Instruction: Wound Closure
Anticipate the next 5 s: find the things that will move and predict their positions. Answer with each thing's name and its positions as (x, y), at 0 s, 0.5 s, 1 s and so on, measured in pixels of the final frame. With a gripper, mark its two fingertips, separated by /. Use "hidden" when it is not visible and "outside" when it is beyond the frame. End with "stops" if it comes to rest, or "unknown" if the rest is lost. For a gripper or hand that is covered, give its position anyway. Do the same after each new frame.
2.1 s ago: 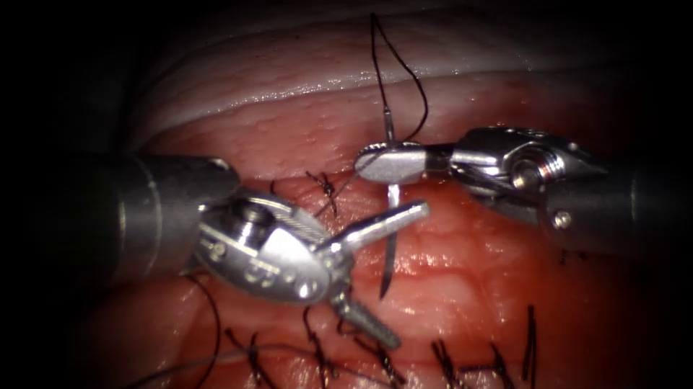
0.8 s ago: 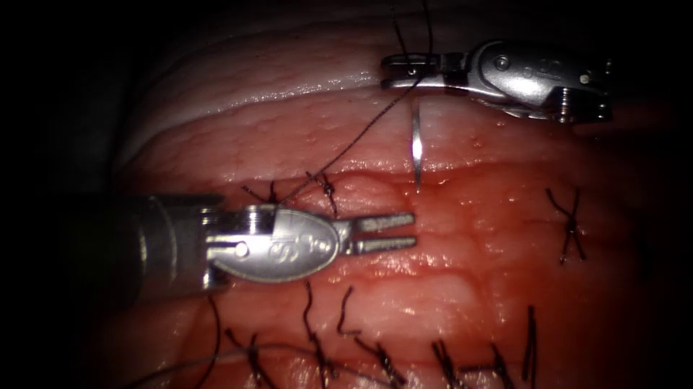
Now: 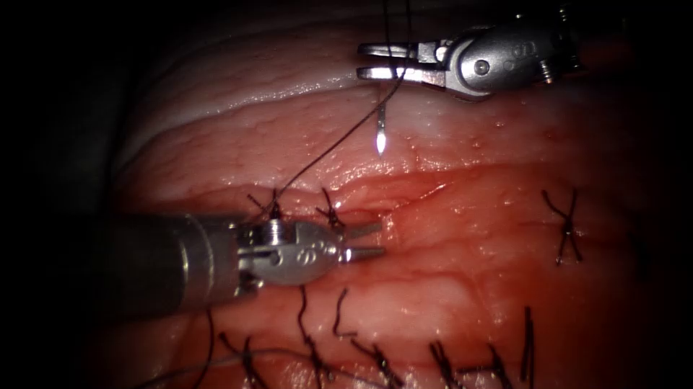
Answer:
curved suture needle: (382, 102) (369, 108) (369, 117) (365, 124) (369, 135) (372, 174) (379, 204) (381, 204) (383, 203) (382, 205) (380, 208)
black suture thread: (338, 143) (350, 157) (356, 158) (365, 159) (362, 170) (358, 191) (352, 213) (349, 211) (346, 210) (343, 211) (341, 214)
left gripper: (381, 227)/(384, 252) (381, 234)/(384, 262) (376, 230)/(380, 262) (374, 231)/(379, 263) (367, 230)/(372, 264) (363, 227)/(368, 262) (360, 227)/(364, 263) stops
right gripper: (358, 49)/(357, 73) (344, 60)/(343, 84) (340, 75)/(339, 99) (336, 88)/(335, 111) (341, 104)/(340, 125) (343, 141)/(344, 162) (352, 173)/(351, 192) (351, 173)/(350, 193) (351, 173)/(349, 193) (349, 177)/(347, 198) (345, 184)/(345, 205)

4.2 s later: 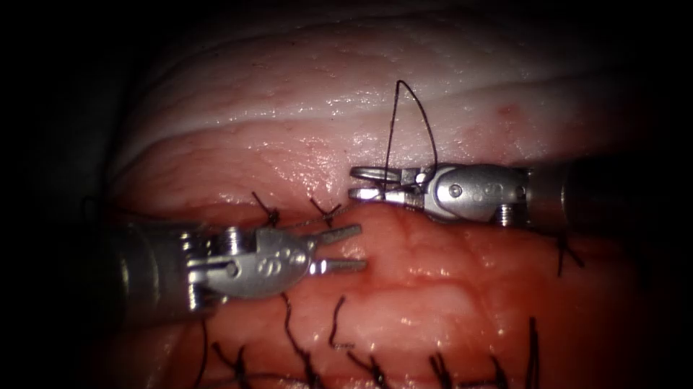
curved suture needle: (383, 203) (381, 206) (379, 210) (377, 213) (363, 224) (344, 251) (365, 245) (382, 221) (388, 198) (385, 171) (375, 158)
black suture thread: (344, 210) (342, 213) (340, 215) (338, 218) (328, 225) (324, 232) (335, 237) (341, 220) (342, 204) (340, 182) (330, 172)
left gripper: (361, 229)/(366, 265) (360, 229)/(366, 266) (360, 230)/(365, 268) (360, 230)/(365, 269) (362, 236)/(367, 273) (363, 241)/(367, 280) (383, 259)/(388, 298) (386, 264)/(390, 299) (387, 275)/(391, 307) (381, 274)/(385, 306) (372, 274)/(376, 307)
right gripper: (351, 173)/(349, 193) (347, 180)/(346, 201) (344, 187)/(344, 208) (340, 194)/(342, 215) (330, 205)/(331, 227) (318, 240)/(322, 257) (332, 230)/(336, 246) (353, 201)/(357, 219) (360, 169)/(364, 190) (366, 131)/(369, 152) (357, 113)/(358, 134)

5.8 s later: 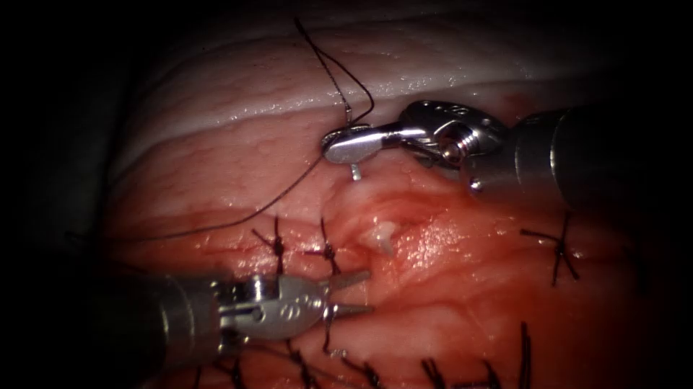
curved suture needle: (358, 182) (376, 223) (367, 201) (366, 194) (374, 219) (367, 211) (371, 213) (379, 215) (392, 219) (405, 169) (388, 83)
black suture thread: (295, 184) (303, 219) (303, 194) (295, 180) (298, 197) (322, 185) (347, 187) (355, 188) (354, 185) (320, 180) (325, 167)
left gripper: (369, 274)/(374, 309) (368, 276)/(372, 310) (368, 273)/(372, 309) (367, 273)/(371, 310) (363, 267)/(367, 306) (376, 255)/(379, 307) (387, 234)/(393, 290) (407, 243)/(409, 263) (432, 251)/(433, 273) (443, 211)/(442, 239) (432, 119)/(435, 151)
right gripper: (323, 139)/(326, 155) (335, 187)/(337, 201) (328, 148)/(341, 187) (322, 113)/(327, 160) (331, 165)/(332, 180) (346, 132)/(350, 176) (401, 132)/(408, 175) (419, 147)/(427, 190) (451, 187)/(464, 233) (463, 207)/(477, 256) (468, 197)/(481, 240)

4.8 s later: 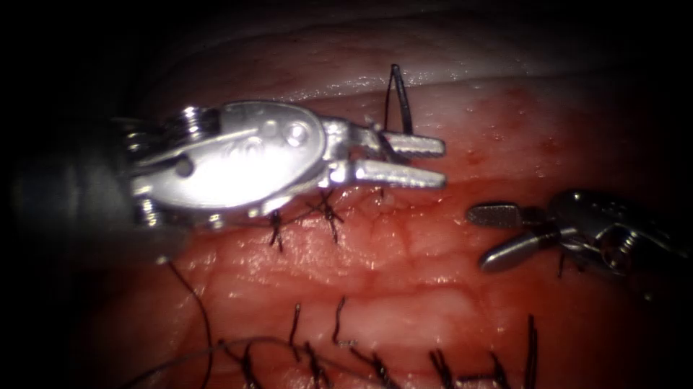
curved suture needle: (402, 108) (368, 45) (401, 165) (400, 176) (399, 187) (406, 197) (418, 198) (441, 171) (436, 192) (421, 208) (415, 201)
black suture thread: (325, 176) (325, 155) (298, 178) (293, 180) (288, 182) (290, 182) (297, 179) (316, 173) (316, 166) (312, 136) (304, 150)
left gripper: (444, 148)/(445, 180) (414, 75)/(419, 106) (440, 218)/(441, 244) (439, 225)/(440, 249) (439, 231)/(439, 254) (422, 201)/(426, 272) (405, 181)/(410, 279) (395, 226)/(397, 237) (377, 216)/(377, 224) (369, 196)/(368, 203) (374, 206)/(369, 216)
right gripper: (467, 214)/(481, 263) (470, 172)/(482, 205) (440, 155)/(452, 171) (409, 161)/(415, 178) (378, 167)/(378, 184) (376, 170)/(376, 185) (387, 160)/(389, 174) (416, 119)/(416, 135) (411, 136)/(411, 153) (396, 152)/(397, 170) (389, 147)/(390, 165)

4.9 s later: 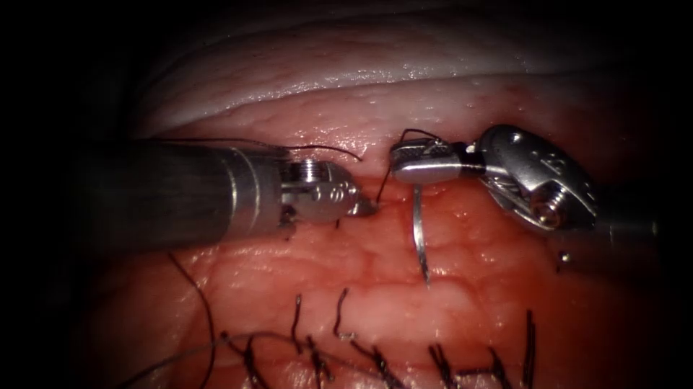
curved suture needle: (418, 205) (402, 182) (390, 173) (381, 186) (377, 200) (380, 207) (383, 212) (386, 203) (389, 194) (386, 186) (387, 184)
black suture thread: (303, 148) (307, 159) (306, 169) (299, 173) (291, 171) (287, 173) (276, 172) (277, 171) (278, 171) (264, 168) (263, 166)
left gripper: (375, 205)/(371, 213) (372, 211)/(362, 230) (370, 215)/(355, 241) (369, 215)/(352, 242) (367, 211)/(353, 241) (362, 205)/(353, 244) (355, 194)/(362, 246) (363, 205)/(372, 263) (370, 216)/(382, 279) (399, 266)/(408, 316) (400, 276)/(408, 320)
right gripper: (391, 152)/(392, 171) (383, 125)/(382, 143) (374, 116)/(372, 135) (365, 139)/(364, 159) (363, 156)/(362, 177) (362, 165)/(362, 187) (353, 176)/(354, 197) (358, 164)/(359, 185) (364, 153)/(365, 173) (358, 138)/(361, 156) (356, 132)/(359, 150)

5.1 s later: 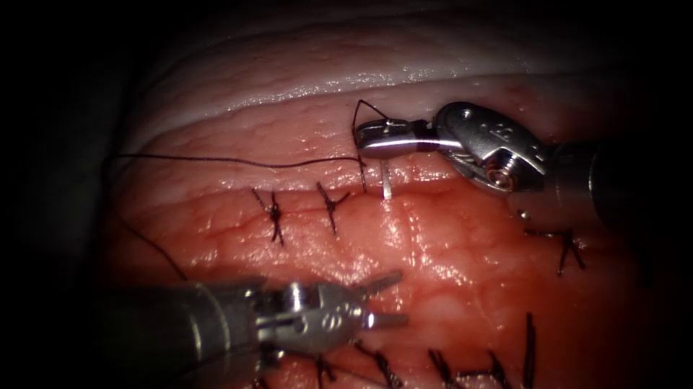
curved suture needle: (387, 184) (375, 177) (381, 188) (380, 190) (384, 217) (388, 231) (389, 233) (383, 217) (378, 201) (379, 208) (361, 206)
black suture thread: (263, 165) (262, 163) (262, 166) (260, 169) (249, 174) (246, 167) (247, 171) (255, 191) (263, 211) (265, 198) (254, 191)
left gripper: (400, 277)/(407, 320) (394, 280)/(402, 322) (391, 280)/(397, 321) (390, 278)/(396, 319) (380, 290)/(395, 325) (376, 286)/(386, 325) (381, 275)/(387, 312) (400, 254)/(405, 283) (419, 233)/(422, 253) (407, 209)/(410, 227) (390, 209)/(388, 224)
right gripper: (355, 132)/(358, 149) (345, 117)/(346, 133) (349, 132)/(350, 148) (348, 139)/(349, 155) (349, 170)/(351, 185) (348, 182)/(355, 212) (365, 183)/(375, 220) (408, 166)/(419, 202) (452, 150)/(462, 183) (441, 193)/(451, 249) (396, 205)/(403, 274)

